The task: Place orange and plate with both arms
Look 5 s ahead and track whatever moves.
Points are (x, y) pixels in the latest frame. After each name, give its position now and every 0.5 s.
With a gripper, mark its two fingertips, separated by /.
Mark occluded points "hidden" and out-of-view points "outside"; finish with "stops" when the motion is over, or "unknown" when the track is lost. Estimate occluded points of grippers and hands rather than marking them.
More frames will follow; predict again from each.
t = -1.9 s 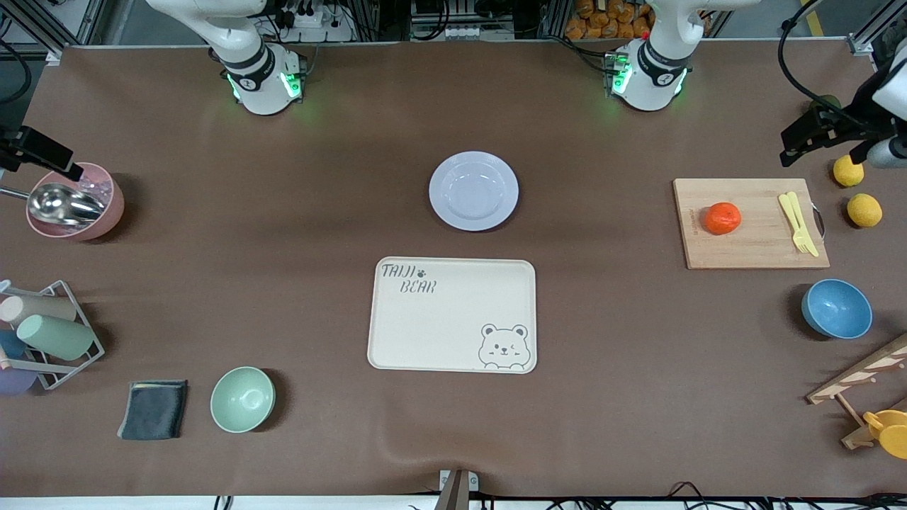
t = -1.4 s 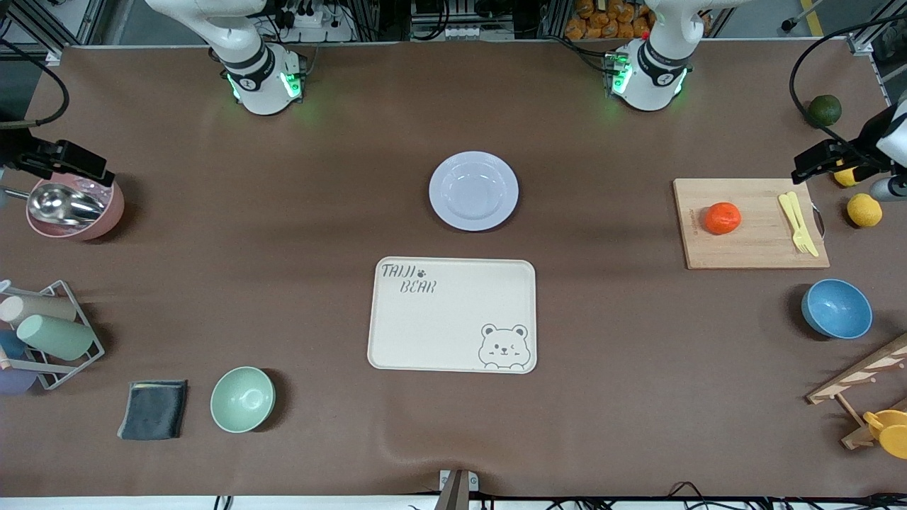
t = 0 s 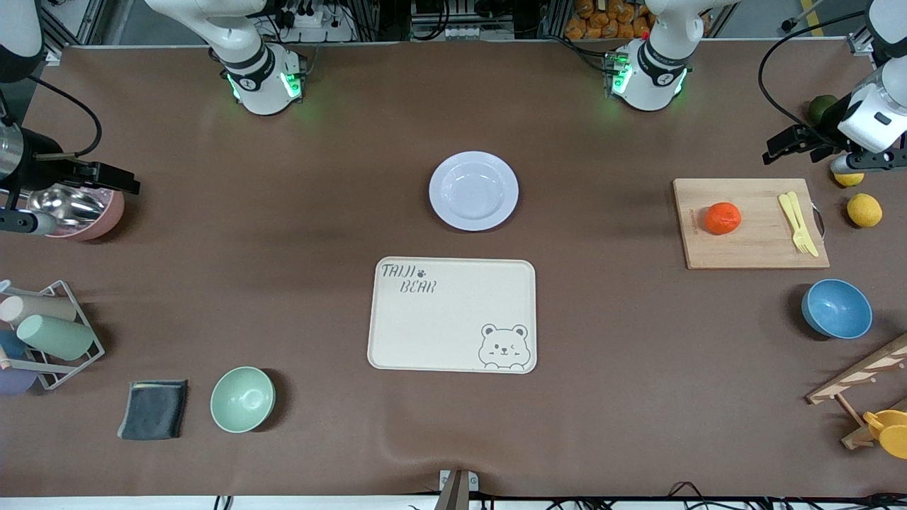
orange: (721, 218) (721, 218) (721, 218) (721, 218) (721, 218) (721, 218) (721, 218) (721, 218) (721, 218) (705, 230) (668, 243)
robot's left gripper: (768, 161)/(812, 158) (769, 159)/(814, 156) (757, 166)/(799, 163) (746, 181)/(786, 177) (736, 198)/(774, 194) (721, 213)/(758, 209) (713, 220)/(749, 217) (708, 222)/(742, 220) (708, 223)/(734, 221) (705, 232)/(732, 232) (654, 249)/(682, 247)
robot's right gripper: (82, 182)/(135, 188) (75, 182)/(129, 189) (63, 182)/(117, 190) (63, 182)/(117, 189) (60, 181)/(114, 190) (12, 191)/(64, 206) outside/(44, 221) (55, 225)/(106, 236) (65, 222)/(115, 231) (66, 220)/(116, 230) (56, 216)/(106, 227)

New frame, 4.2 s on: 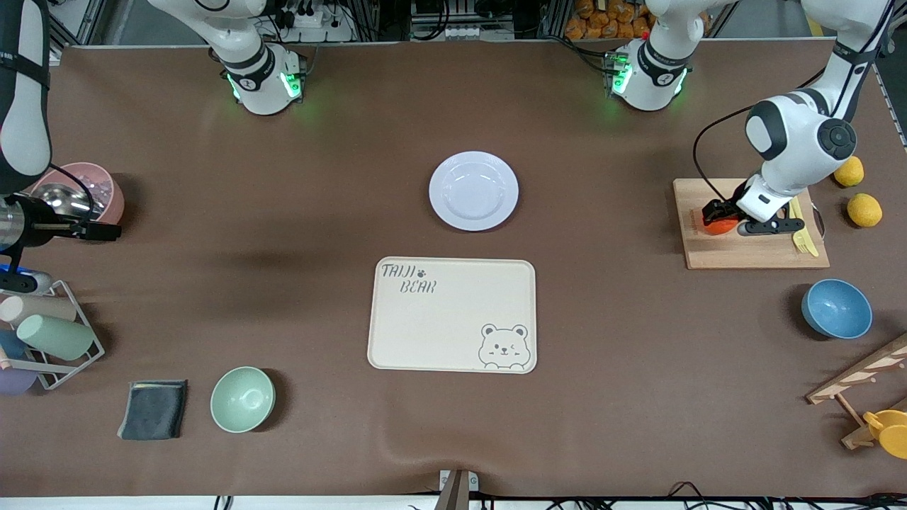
orange: (721, 218) (693, 238) (641, 239) (576, 223) (536, 211) (512, 205) (490, 198) (479, 194) stops
robot's left gripper: (708, 223)/(734, 221) (691, 245)/(718, 245) (629, 248)/(657, 242) (558, 227)/(584, 218) (517, 214)/(542, 203) (501, 212)/(526, 201) (486, 205)/(511, 194) (475, 197)/(499, 186) (469, 189)/(492, 178) (462, 199)/(488, 187) (469, 216)/(503, 199)
robot's right gripper: (66, 221)/(116, 231) (65, 220)/(116, 230) (47, 207)/(96, 220) (49, 205)/(99, 216) (104, 219)/(141, 230) (162, 220)/(188, 230) (202, 220)/(227, 229) (257, 205)/(279, 212) (318, 203)/(343, 205) (319, 186)/(340, 181) (329, 183)/(351, 176)

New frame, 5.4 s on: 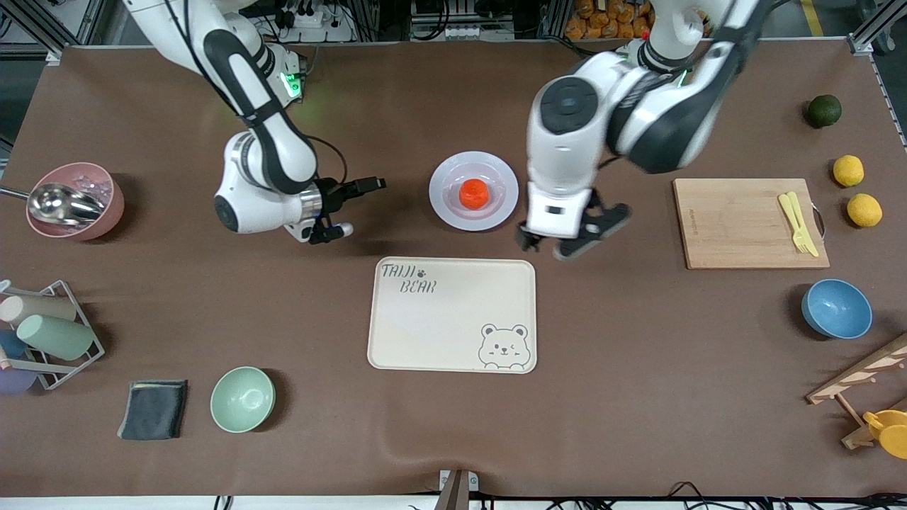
orange: (473, 194) (473, 194) (473, 194) (473, 194) (473, 194) (473, 194) (476, 194) (480, 194) (484, 199) (450, 247) (428, 301)
white plate: (473, 191) (473, 191) (473, 191) (473, 191) (473, 191) (473, 191) (476, 191) (480, 191) (484, 196) (451, 244) (430, 298)
robot's left gripper: (535, 247)/(573, 222) (718, 284)/(762, 254) (785, 256)/(841, 236) (809, 241)/(869, 232) (791, 237)/(852, 229) (792, 226)/(854, 218) (765, 203)/(825, 198) (767, 201)/(828, 195) (779, 191)/(843, 186) (782, 194)/(846, 189) (784, 197)/(848, 192)
robot's right gripper: (359, 191)/(383, 182) (392, 188)/(417, 180) (413, 187)/(438, 184) (429, 180)/(454, 177) (433, 182)/(457, 178) (434, 182)/(456, 178) (444, 181)/(456, 180) (453, 178)/(456, 178) (459, 181)/(461, 181) (434, 219)/(436, 219) (406, 271)/(408, 272)

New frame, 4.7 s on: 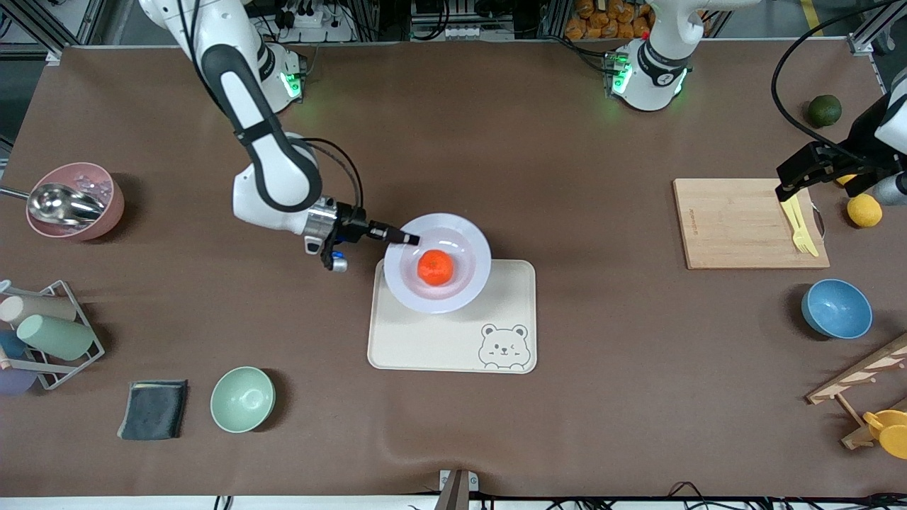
orange: (435, 268) (424, 317) (440, 320) (457, 320) (466, 319) stops
white plate: (437, 264) (427, 314) (443, 317) (460, 315) (469, 316) stops
robot's right gripper: (420, 237)/(421, 238) (411, 286)/(412, 287) (431, 296)/(432, 298) (449, 285)/(451, 287) (455, 281)/(459, 288) (446, 276)/(458, 295) (425, 291)/(434, 312) (383, 297)/(394, 315) (299, 283)/(317, 295) (198, 251)/(230, 254) (103, 202)/(156, 198)

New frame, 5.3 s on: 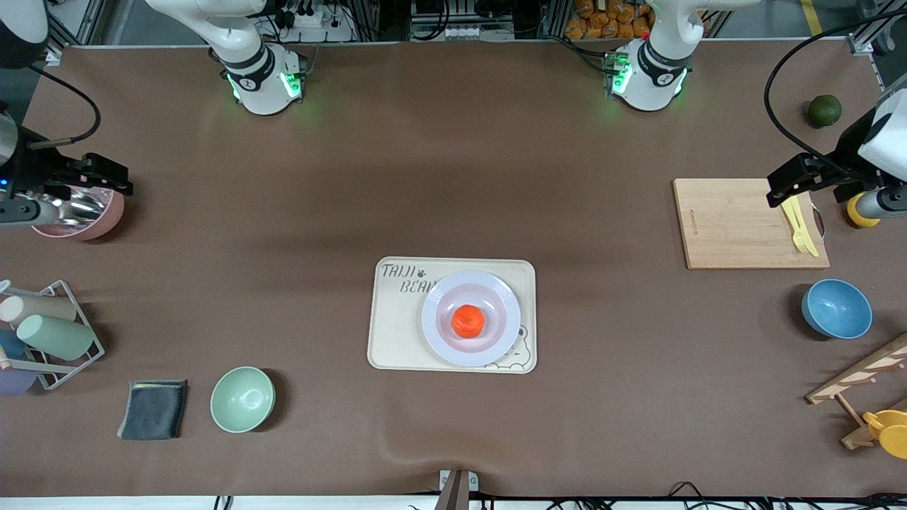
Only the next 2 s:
robot's right gripper: (72, 195)/(130, 190) (50, 191)/(108, 192) (52, 198)/(109, 201) stops

